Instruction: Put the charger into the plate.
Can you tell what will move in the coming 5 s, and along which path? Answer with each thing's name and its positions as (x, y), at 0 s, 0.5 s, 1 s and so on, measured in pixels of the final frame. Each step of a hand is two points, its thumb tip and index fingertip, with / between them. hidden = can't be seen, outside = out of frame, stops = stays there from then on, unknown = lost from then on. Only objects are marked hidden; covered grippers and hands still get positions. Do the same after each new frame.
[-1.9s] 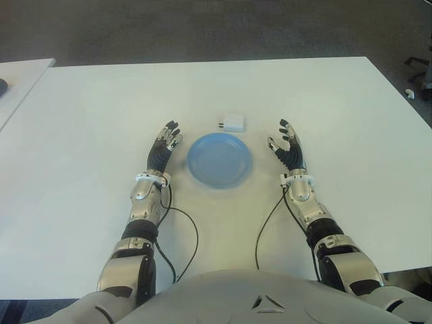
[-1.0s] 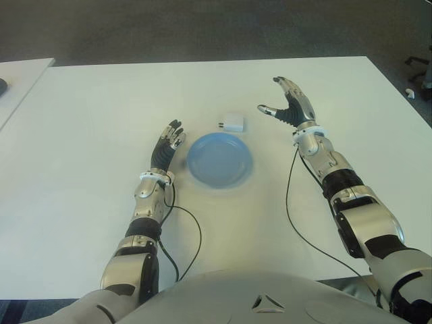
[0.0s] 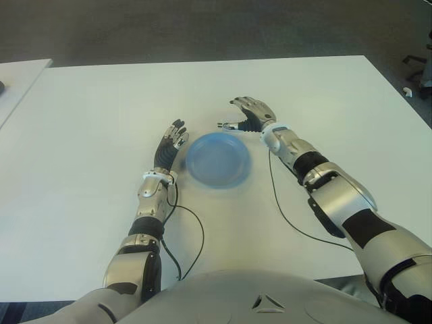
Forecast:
white charger: (233, 123) (233, 123) (233, 123) (233, 123) (234, 123) (236, 124) (254, 124) (273, 128) (282, 132) stops
right robot hand: (223, 126)/(230, 102) (210, 134)/(216, 111) (212, 135)/(217, 113) (214, 127)/(222, 107) (218, 118)/(226, 102) (224, 112)/(232, 99) (244, 112)/(250, 99) (257, 123)/(262, 106) (266, 126)/(270, 107) (270, 132)/(274, 111) (271, 139)/(273, 115)

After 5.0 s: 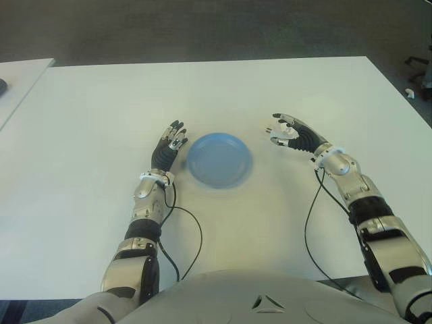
right robot hand: (271, 139)/(273, 115) (274, 139)/(279, 113) (283, 133)/(295, 100) (285, 123)/(298, 89) (273, 129)/(282, 105) (269, 133)/(279, 116) (271, 136)/(281, 119) (272, 140)/(284, 124) stops

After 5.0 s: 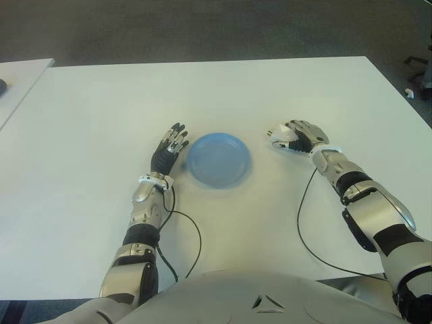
right robot hand: (273, 143)/(286, 125) (273, 146)/(288, 126) (271, 146)/(287, 124) (267, 136)/(278, 113) (258, 125)/(268, 100) (243, 118)/(255, 90) (243, 117)/(256, 89) (252, 122)/(265, 94) (259, 126)/(272, 99) (262, 129)/(276, 105) (266, 131)/(281, 110)

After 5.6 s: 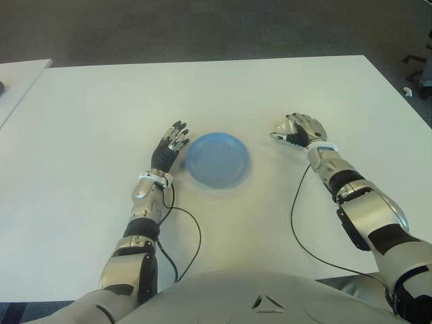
white charger: (288, 130) (288, 131) (288, 131) (287, 132) (286, 134) (286, 138) stops
right robot hand: (271, 134)/(286, 116) (273, 137)/(288, 118) (273, 139)/(288, 119) (273, 141)/(288, 121) (273, 144)/(287, 123) (273, 147)/(287, 126) (273, 148)/(287, 126) stops

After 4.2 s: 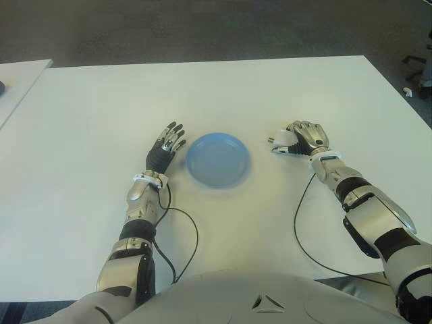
white charger: (285, 139) (284, 139) (283, 138) (280, 133) (275, 115) (268, 99) (249, 104) (226, 119) (220, 127) (219, 133) (229, 151)
right robot hand: (272, 150)/(287, 129) (272, 149)/(288, 129) (271, 149)/(287, 129) (267, 143)/(284, 123) (262, 125)/(279, 105) (253, 109)/(271, 88) (236, 115)/(252, 93) (213, 129)/(228, 107) (208, 137)/(219, 114) (207, 144)/(215, 119) (213, 141)/(215, 109)

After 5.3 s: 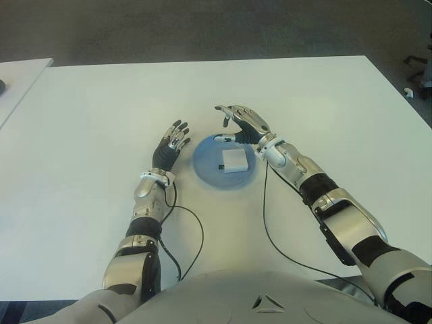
right robot hand: (214, 138)/(215, 107) (247, 105)/(249, 73) (273, 94)/(282, 63) (273, 108)/(285, 83) (274, 122)/(287, 102) (272, 133)/(287, 115) (261, 138)/(272, 119) (261, 137)/(271, 119) (263, 135)/(274, 118) stops

